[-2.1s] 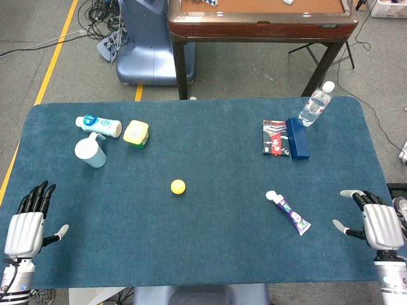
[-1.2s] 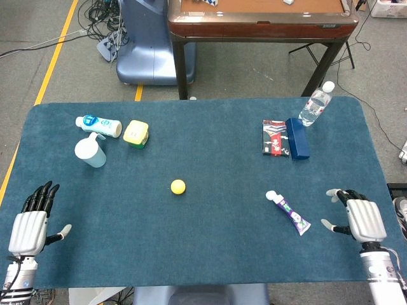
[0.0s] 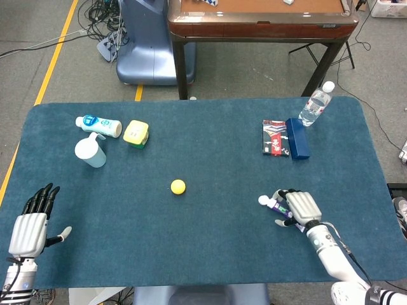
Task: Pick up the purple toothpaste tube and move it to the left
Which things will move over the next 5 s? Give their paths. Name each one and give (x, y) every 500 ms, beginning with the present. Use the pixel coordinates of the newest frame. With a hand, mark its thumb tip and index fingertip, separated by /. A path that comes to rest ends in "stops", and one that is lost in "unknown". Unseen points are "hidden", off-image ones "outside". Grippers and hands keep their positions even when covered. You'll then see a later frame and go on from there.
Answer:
purple toothpaste tube: (284, 212) (275, 216) (275, 216) (273, 215) (264, 210) (241, 203) (201, 199) (175, 189) (162, 186) (162, 188) (168, 189)
left robot hand: (70, 227)/(59, 187) (68, 228)/(56, 187) (65, 229)/(52, 189) (63, 229)/(50, 189) (70, 223)/(63, 182) (89, 210)/(87, 176) (113, 196)/(104, 183) (125, 191)/(114, 192) (134, 195)/(123, 195) (137, 194)/(126, 194) (132, 189)/(121, 187)
right robot hand: (276, 221)/(273, 198) (271, 227)/(267, 202) (274, 221)/(273, 205) (272, 220)/(272, 208) (263, 214)/(263, 204) (241, 207)/(239, 196) (201, 202)/(198, 190) (174, 193)/(172, 180) (162, 190)/(159, 178) (161, 192)/(159, 180) (166, 193)/(163, 181)

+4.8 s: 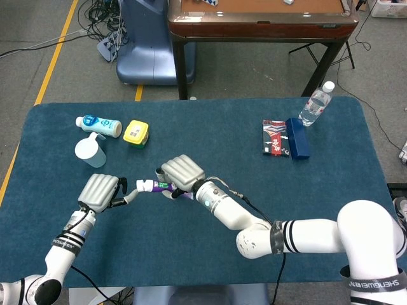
purple toothpaste tube: (165, 188) (172, 191) (177, 202) (171, 214) (153, 219) (137, 217) (130, 215) (127, 213) (127, 213) (130, 213) (140, 213)
left robot hand: (137, 191)/(125, 193) (126, 187)/(116, 179) (101, 176)/(101, 159) (92, 177)/(100, 159) (109, 182)/(115, 167) (121, 184)/(125, 167) (126, 183)/(128, 165) (131, 185)/(131, 164) (135, 187)/(141, 155) (134, 189)/(139, 155) (124, 187)/(128, 155)
right robot hand: (163, 192)/(160, 180) (170, 195)/(168, 182) (175, 206)/(174, 193) (169, 218)/(168, 205) (151, 224)/(151, 211) (135, 222)/(135, 209) (127, 219)/(128, 206) (123, 217)/(125, 204) (123, 216)/(124, 203) (125, 216)/(126, 203) (137, 216)/(136, 204)

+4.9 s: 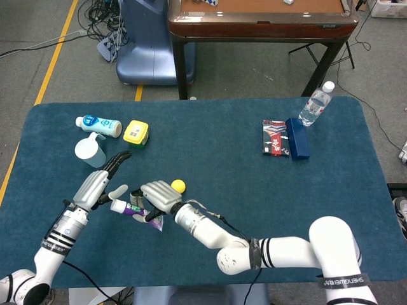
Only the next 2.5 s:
purple toothpaste tube: (137, 212) (154, 214) (167, 216) (163, 222) stops
left robot hand: (127, 186)/(131, 154) (113, 189)/(116, 157) (102, 192)/(103, 158) (96, 189)/(93, 154) (78, 200)/(64, 154) (57, 213)/(44, 169)
right robot hand: (134, 216)/(133, 203) (151, 218)/(147, 206) (166, 217)/(156, 203) (175, 200)/(159, 172) (253, 182)/(249, 165) (319, 194)/(320, 179)

